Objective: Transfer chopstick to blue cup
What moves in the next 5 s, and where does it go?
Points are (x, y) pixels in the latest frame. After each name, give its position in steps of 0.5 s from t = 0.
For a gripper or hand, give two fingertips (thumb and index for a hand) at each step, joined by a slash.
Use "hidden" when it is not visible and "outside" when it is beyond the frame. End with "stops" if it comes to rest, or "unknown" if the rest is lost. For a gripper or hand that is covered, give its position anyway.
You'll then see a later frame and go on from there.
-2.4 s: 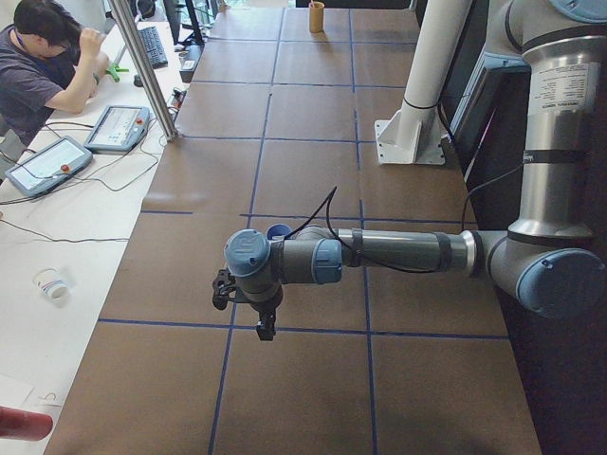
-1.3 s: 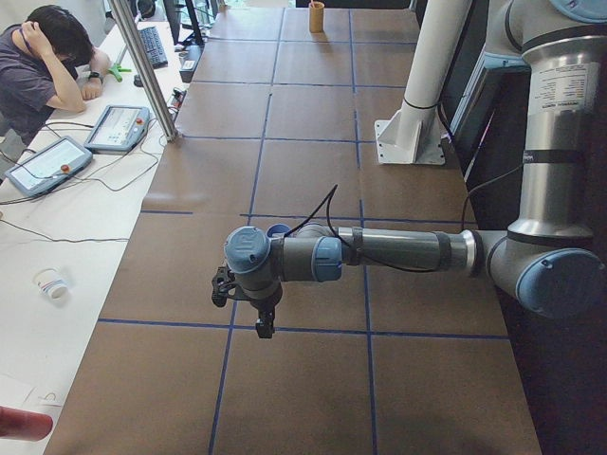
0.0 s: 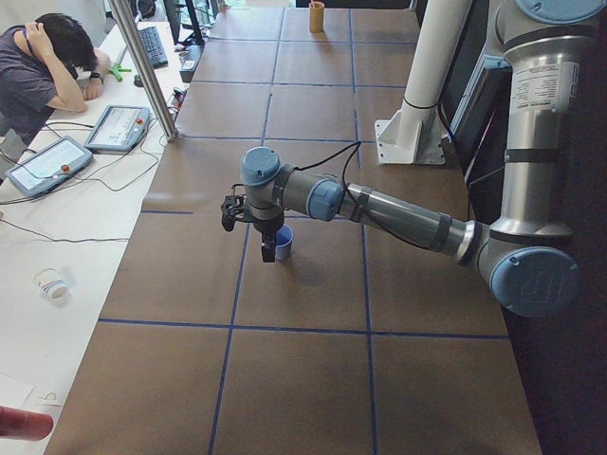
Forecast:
blue cup: (280, 243) (280, 243) (280, 243) (280, 243) (277, 210) (274, 176) (273, 144) (276, 118) (280, 123) (283, 129) (284, 130)
hand on the left: (27, 34)/(27, 24) (28, 35)/(28, 25) (29, 36)/(29, 26) (30, 36)/(31, 26) (33, 36)/(36, 25) (36, 35)/(41, 25) stops
robot's left gripper: (271, 261)/(273, 233) (276, 254)/(277, 228) (276, 264)/(278, 239) (280, 260)/(282, 242) (282, 249)/(283, 248) (275, 205)/(275, 204) (279, 140)/(279, 139) (280, 122)/(280, 121) (286, 126)/(285, 125) (286, 131)/(286, 130) (287, 137)/(284, 124)

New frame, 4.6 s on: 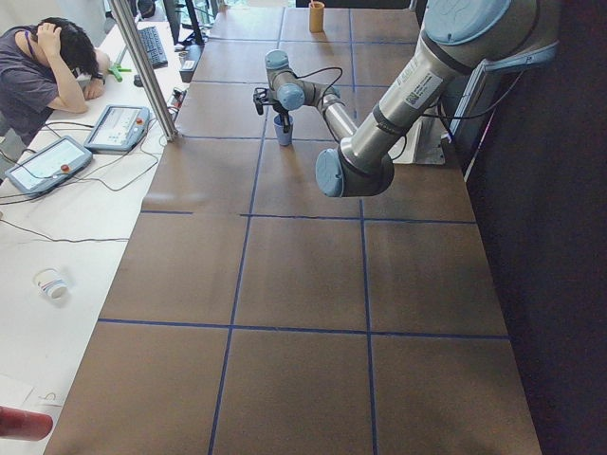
hand on the left: (38, 35)/(44, 25) (38, 35)/(43, 25) (37, 35)/(43, 25) (37, 35)/(43, 25) (37, 35)/(42, 25) (37, 35)/(42, 25) (37, 35)/(42, 25) (37, 35)/(42, 25) (37, 35)/(42, 25) (38, 35)/(43, 24) (53, 40)/(59, 32)
robot's left gripper: (286, 132)/(286, 130) (287, 137)/(283, 123) (285, 127)/(280, 109) (273, 131)/(268, 111) stops

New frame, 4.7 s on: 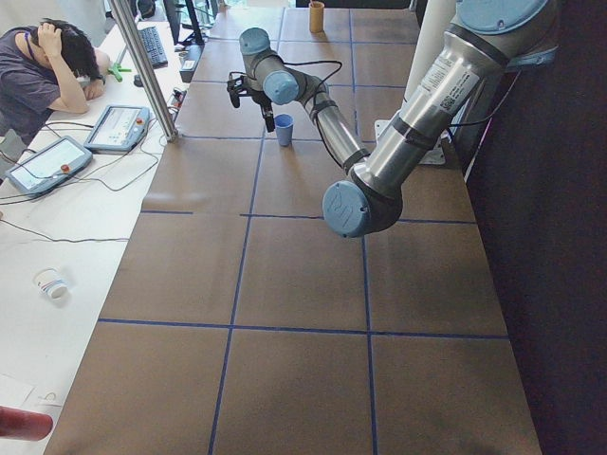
pink chopstick: (314, 9) hidden hidden hidden hidden hidden (272, 78) (273, 94) (274, 109) (274, 118) (273, 118)
hand on the left: (39, 34)/(44, 24) (65, 44)/(71, 39) (91, 55)/(98, 55) (111, 63)/(120, 67) stops
hand on the right: (84, 92)/(87, 99) outside outside outside outside outside (78, 88)/(76, 94) stops
robot's left gripper: (271, 132)/(266, 111) (271, 131)/(266, 111) (268, 141)/(263, 120) (254, 177)/(257, 154) (233, 224)/(243, 200) (225, 243)/(238, 218) (224, 264)/(237, 238) (233, 284)/(246, 256) (235, 287)/(247, 259) stops
robot's right gripper: outside outside outside outside (263, 11)/(263, 10) (263, 40)/(264, 39) (261, 62)/(261, 61) (266, 79)/(266, 78) (270, 92)/(270, 90) (270, 94)/(271, 81) (280, 60)/(280, 47)

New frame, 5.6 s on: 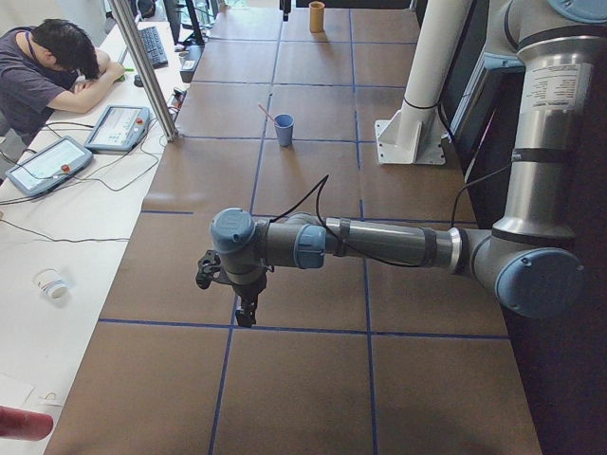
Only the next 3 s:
robot's left gripper: (252, 320)/(262, 288) (266, 343)/(274, 308) (270, 346)/(277, 311) stops
robot's right gripper: (286, 22)/(282, 12) (293, 5)/outside (301, 4)/outside (308, 1)/outside stops

